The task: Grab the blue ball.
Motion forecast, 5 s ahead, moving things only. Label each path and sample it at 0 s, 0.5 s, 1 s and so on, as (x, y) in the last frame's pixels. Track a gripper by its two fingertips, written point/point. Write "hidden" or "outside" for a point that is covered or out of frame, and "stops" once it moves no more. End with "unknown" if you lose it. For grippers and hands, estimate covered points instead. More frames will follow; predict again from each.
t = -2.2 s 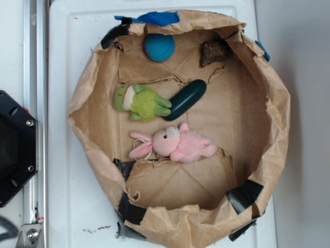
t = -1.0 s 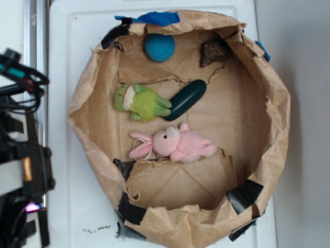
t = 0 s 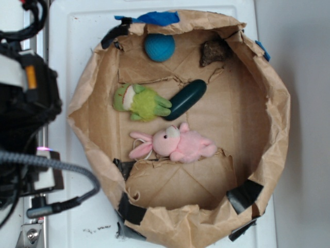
black robot gripper: (39, 78)/(36, 139) (114, 68)/(108, 128) (222, 57)/(214, 114) (212, 59)/(204, 114) (202, 61)/(195, 114) (196, 49)/(188, 101) (186, 35)/(179, 86) (172, 34)/(165, 82) (171, 34)/(163, 81) (169, 35)/(160, 79) (168, 36)/(157, 78)

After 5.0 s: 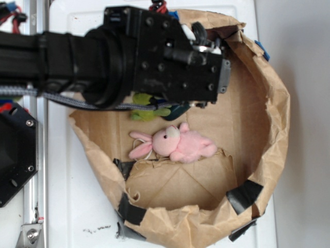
black robot gripper: (168, 36)/(157, 78) (164, 40)/(165, 77) (157, 44)/(180, 72) (155, 46)/(186, 69) (153, 47)/(186, 65) (155, 46)/(183, 62) (157, 45)/(182, 61) (165, 49)/(190, 65) (166, 67)/(193, 87) (144, 94)/(173, 116) (119, 114)/(149, 136)

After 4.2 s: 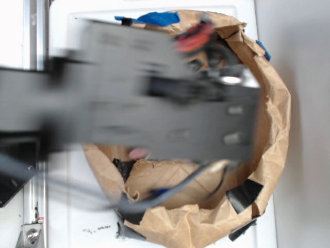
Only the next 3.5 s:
black robot gripper: (160, 83)/(188, 103) (134, 102)/(163, 124) (108, 121)/(139, 144) (106, 137)/(137, 160) (117, 145)/(148, 169) (127, 147)/(158, 170) (138, 137)/(168, 160) (150, 128)/(180, 151)

